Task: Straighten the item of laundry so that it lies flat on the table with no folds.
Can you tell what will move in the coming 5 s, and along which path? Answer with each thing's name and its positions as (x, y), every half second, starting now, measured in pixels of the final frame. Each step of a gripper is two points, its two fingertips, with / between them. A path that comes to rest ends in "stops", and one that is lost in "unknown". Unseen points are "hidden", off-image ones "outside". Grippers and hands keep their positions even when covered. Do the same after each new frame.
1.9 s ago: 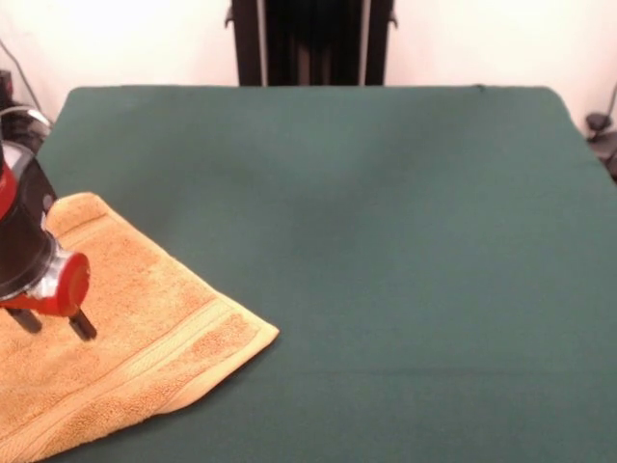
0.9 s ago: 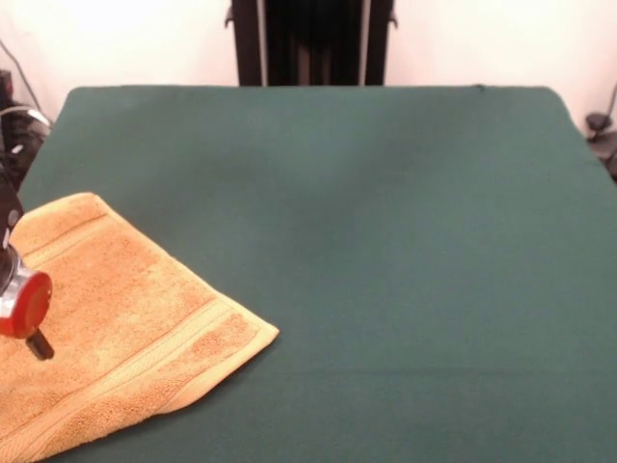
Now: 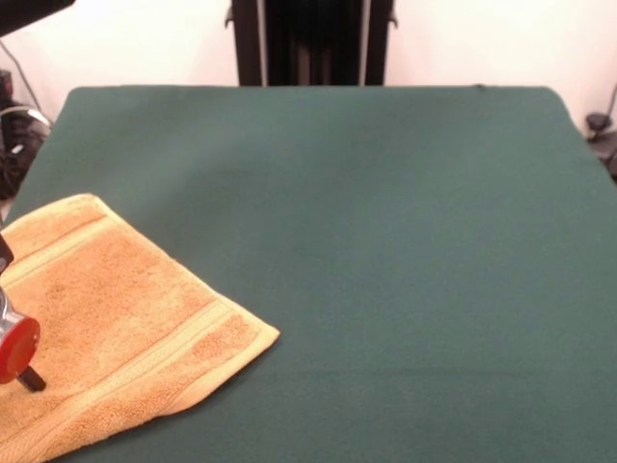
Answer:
orange towel: (69, 330) (81, 351) (95, 366) stops
robot gripper: (0, 371)/(38, 388) (9, 397)/(58, 419) (48, 418)/(96, 443) (81, 432)/(130, 460) (105, 441)/(154, 461) outside outside outside outside outside outside

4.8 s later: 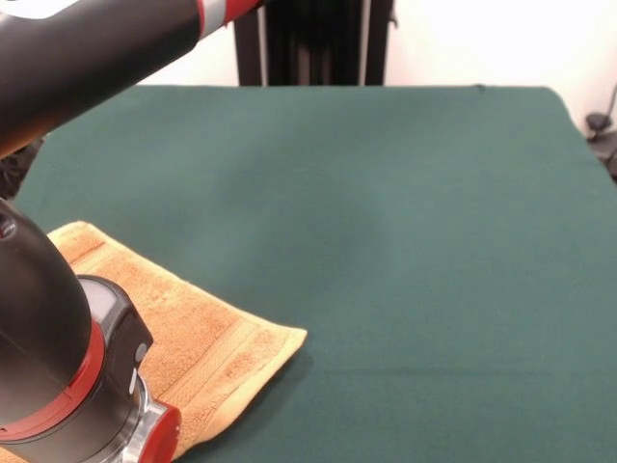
orange towel: (94, 364) (94, 364) (94, 364) (98, 367) (98, 367) (98, 367) (98, 369) (98, 372) (98, 375) (101, 380) (101, 381)

